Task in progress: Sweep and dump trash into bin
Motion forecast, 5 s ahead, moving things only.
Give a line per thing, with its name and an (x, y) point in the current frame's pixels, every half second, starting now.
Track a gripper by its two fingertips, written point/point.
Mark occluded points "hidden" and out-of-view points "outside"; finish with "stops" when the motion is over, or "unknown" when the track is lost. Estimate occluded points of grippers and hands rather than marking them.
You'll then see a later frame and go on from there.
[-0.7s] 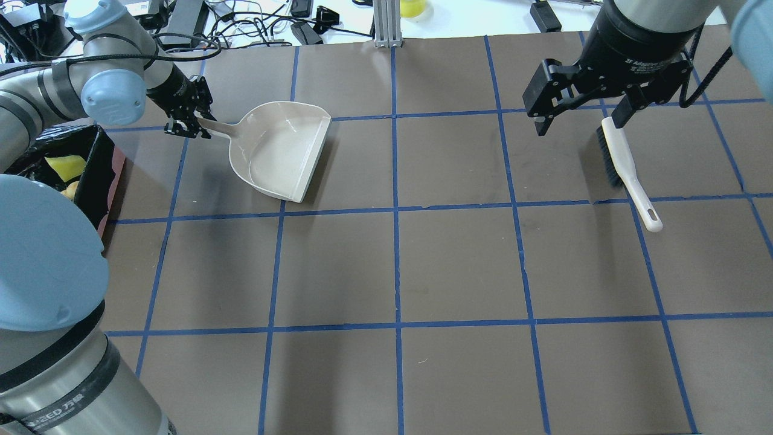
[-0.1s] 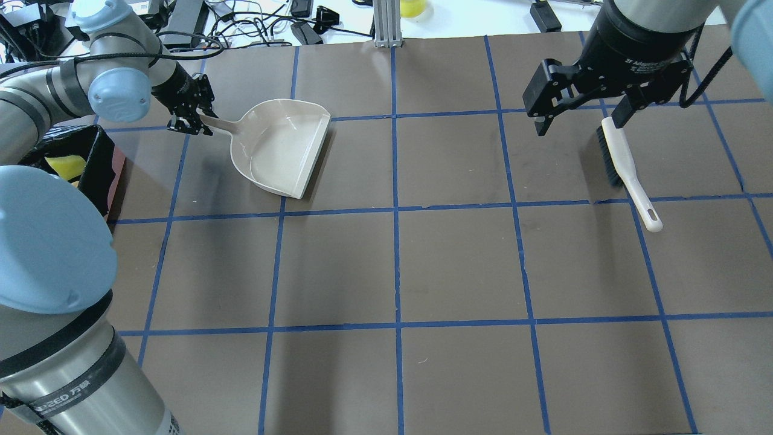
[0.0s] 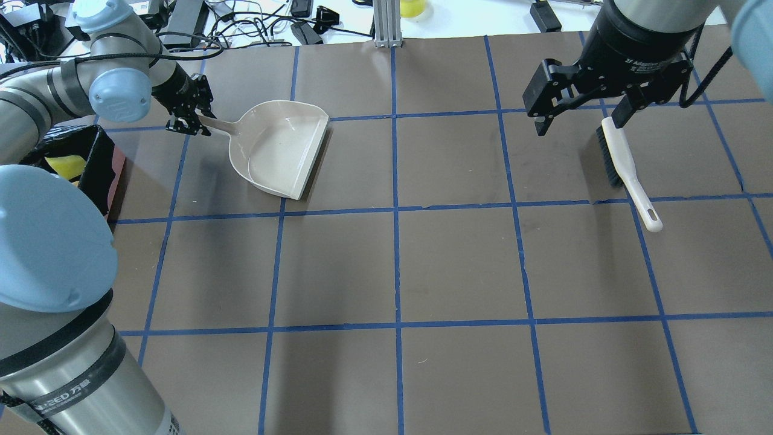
robot's left gripper: (209, 135)/(215, 124) (207, 135)/(212, 123) (208, 135)/(212, 123) (208, 139)/(212, 127) (205, 141)/(209, 129) (203, 141)/(206, 129) (203, 143)/(207, 131) (201, 146)/(205, 134) (199, 145)/(203, 133) (198, 147)/(205, 128) (190, 149)/(203, 115)

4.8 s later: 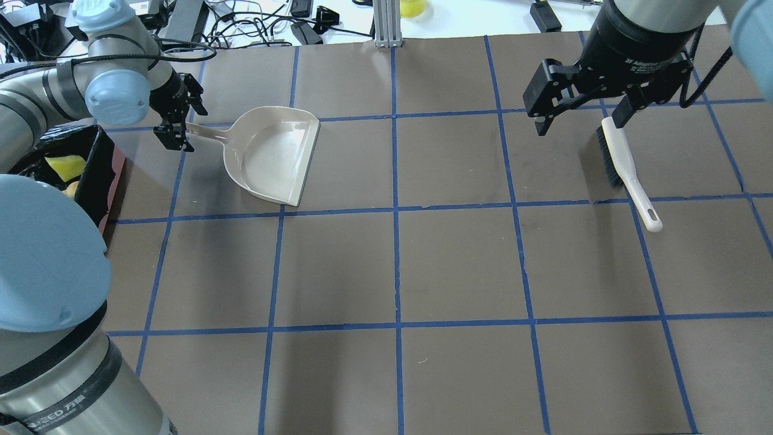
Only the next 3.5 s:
robot's left gripper: (192, 151)/(204, 118) (197, 135)/(215, 98) (183, 121)/(218, 89) (147, 117)/(194, 99) (145, 110)/(201, 98) (177, 107)/(238, 100) (174, 128)/(237, 122) (173, 135)/(236, 129)

